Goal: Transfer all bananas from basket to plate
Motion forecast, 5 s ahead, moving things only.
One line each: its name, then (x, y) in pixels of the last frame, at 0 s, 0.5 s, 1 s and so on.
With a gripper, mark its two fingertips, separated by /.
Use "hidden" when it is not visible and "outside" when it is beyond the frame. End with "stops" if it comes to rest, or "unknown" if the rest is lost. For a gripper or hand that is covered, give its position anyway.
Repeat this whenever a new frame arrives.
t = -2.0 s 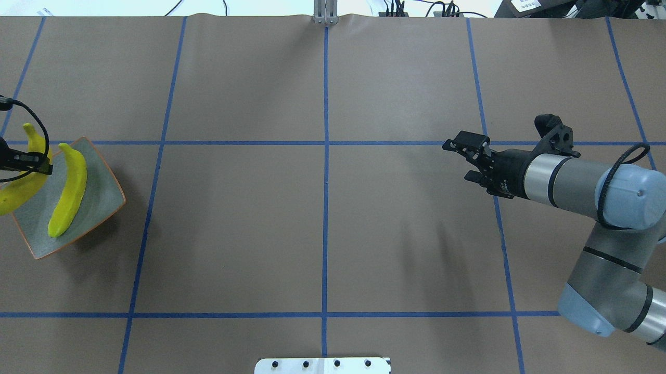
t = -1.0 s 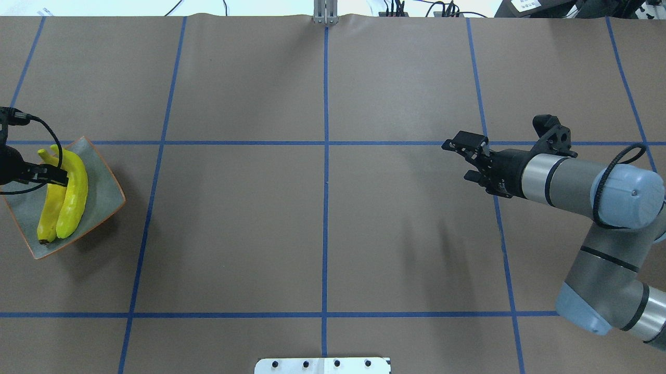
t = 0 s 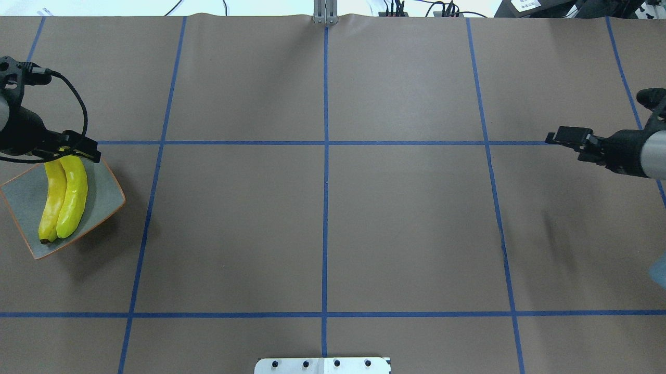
robot's left gripper: (53, 156)/(96, 158) (61, 154)/(106, 154) (64, 154)/(109, 154) (65, 154)/(109, 154) (67, 153)/(112, 153) (69, 153)/(113, 153) (82, 158)/(126, 157) stops
robot's right gripper: (550, 139)/(581, 155) outside outside outside outside outside outside outside outside outside outside

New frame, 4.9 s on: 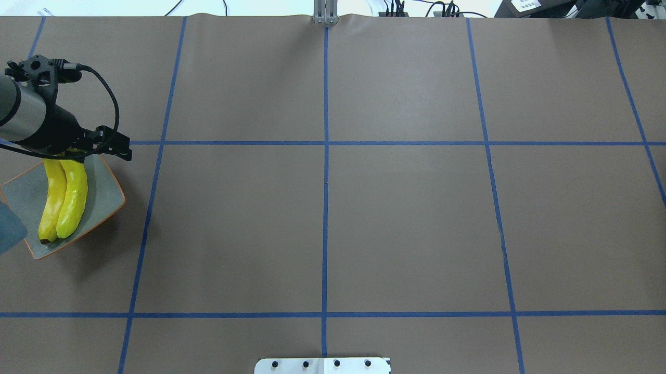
yellow banana: hidden hidden hidden hidden (581, 96) (492, 108) (422, 128) (375, 145) (356, 146) (345, 150) (340, 156)
robot's left gripper: (85, 158)/(128, 156) (89, 156)/(133, 155) (126, 143)/(168, 142) (195, 138)/(236, 136) (229, 144)/(269, 142) (236, 144)/(276, 142) (264, 145)/(304, 144) (297, 154)/(336, 158) (312, 164)/(350, 170) (317, 166)/(356, 173) (325, 163)/(363, 169)
robot's right gripper: outside outside outside (657, 72)/outside (565, 69)/(577, 72) (479, 78)/(494, 83) (417, 99)/(430, 106) (372, 116)/(385, 125) (353, 119)/(366, 128) (341, 119)/(355, 129) (336, 125)/(350, 135)

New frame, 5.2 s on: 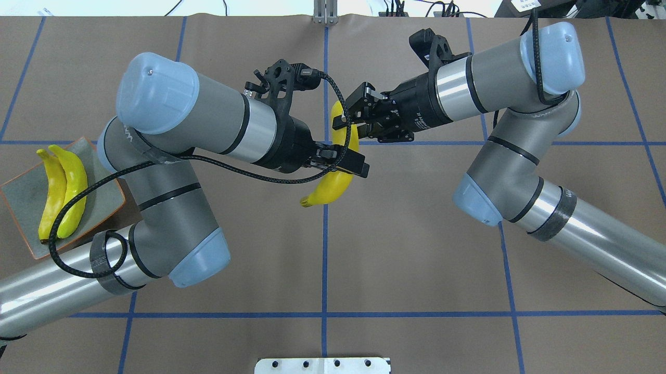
yellow banana: (339, 158) (338, 161) (326, 162) (245, 150) (168, 146) (94, 177) (90, 183) (87, 187) hidden (84, 185) hidden
robot's left gripper: (328, 164)/(364, 170) (341, 173)/(359, 175) (331, 174)/(348, 175) (250, 159)/(266, 158) (164, 152)/(184, 154) (103, 172)/(125, 177) (80, 188)/(102, 193) (73, 192)/(94, 199) (65, 190)/(87, 198) (57, 178)/(102, 196) (98, 162)/(144, 179)
robot's right gripper: (336, 127)/(350, 136) (333, 124)/(355, 139) (350, 122)/(381, 144) (392, 116)/(420, 139) (405, 113)/(433, 135) (406, 111)/(433, 134) (403, 114)/(430, 136) (400, 117)/(427, 139) (397, 120)/(424, 142) (396, 121)/(423, 143) (416, 122)/(442, 144)

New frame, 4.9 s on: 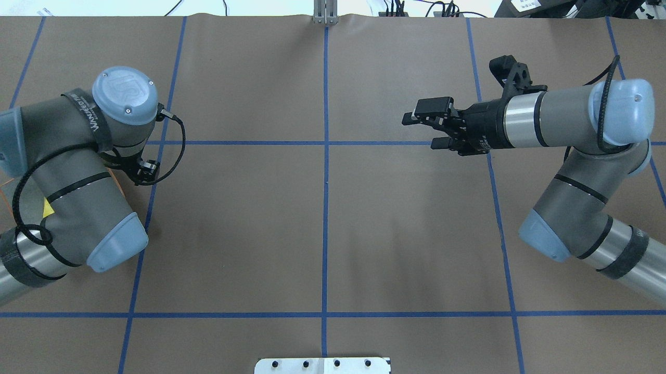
robot's left gripper: (90, 164)/(135, 181) (137, 161)/(182, 174) (144, 161)/(189, 172) (145, 162)/(190, 172) (146, 162)/(191, 171) (147, 162)/(192, 171) (149, 162)/(194, 170) (153, 160)/(197, 169) (154, 160)/(199, 168) stops
robot's right gripper: (406, 122)/(433, 143) (515, 133)/(543, 150) (657, 151)/outside outside outside outside outside outside outside outside outside

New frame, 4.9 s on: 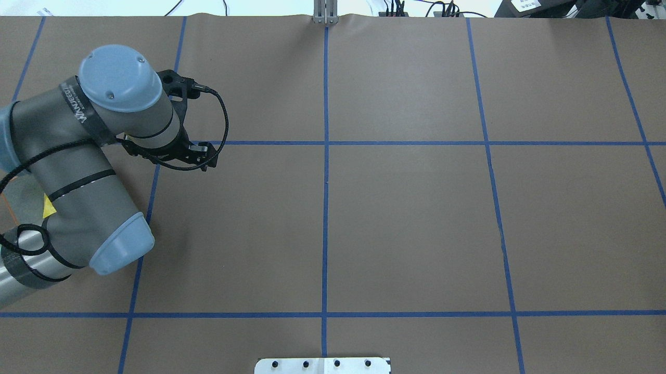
yellow banana: hidden hidden hidden hidden (444, 91) (395, 114) (357, 133) (348, 139) (339, 146) stops
robot's left gripper: (159, 159)/(203, 166) (170, 154)/(213, 160) (194, 149)/(236, 150) (210, 145)/(250, 142) (230, 137)/(270, 129) (261, 135)/(301, 119) (292, 131)/(332, 106) (308, 128)/(345, 99) (313, 129)/(348, 98) (322, 131)/(351, 105) (334, 129)/(349, 116)
robot's right gripper: outside outside outside (562, 50)/(577, 57) (428, 87)/(442, 96) (360, 121)/(374, 130) (338, 134)/(353, 143) (331, 138)/(346, 146) (328, 142)/(343, 150) (325, 148)/(341, 153) (326, 150)/(342, 154)

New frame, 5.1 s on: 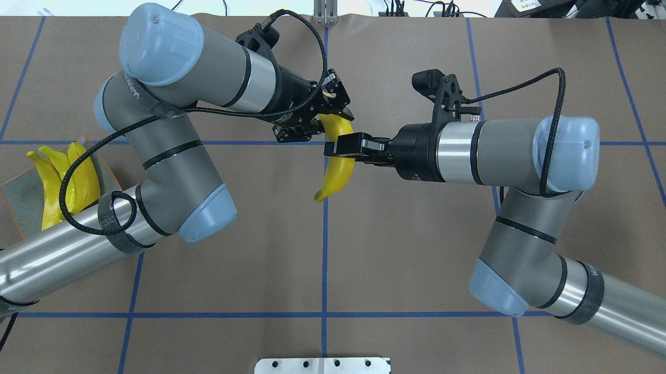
yellow banana: (337, 151) (332, 152) (299, 154) (189, 148) (90, 163) (39, 179) (39, 174) (52, 172) (63, 176) (67, 185) (69, 186)
robot's left gripper: (334, 129)/(349, 116) (332, 132)/(347, 119) (269, 132)/(283, 121) (190, 126)/(205, 118) (95, 141)/(116, 139) (38, 165)/(61, 166) (42, 161)/(62, 165) (67, 154)/(84, 160) (76, 163)/(92, 169) (78, 173)/(92, 179) (73, 174)/(96, 183)
robot's right gripper: (327, 150)/(344, 155) (345, 154)/(378, 162) (401, 152)/(431, 162) (448, 138)/(477, 150) (464, 132)/(493, 146) (466, 131)/(495, 145) (467, 130)/(495, 144) (467, 130)/(495, 143) stops

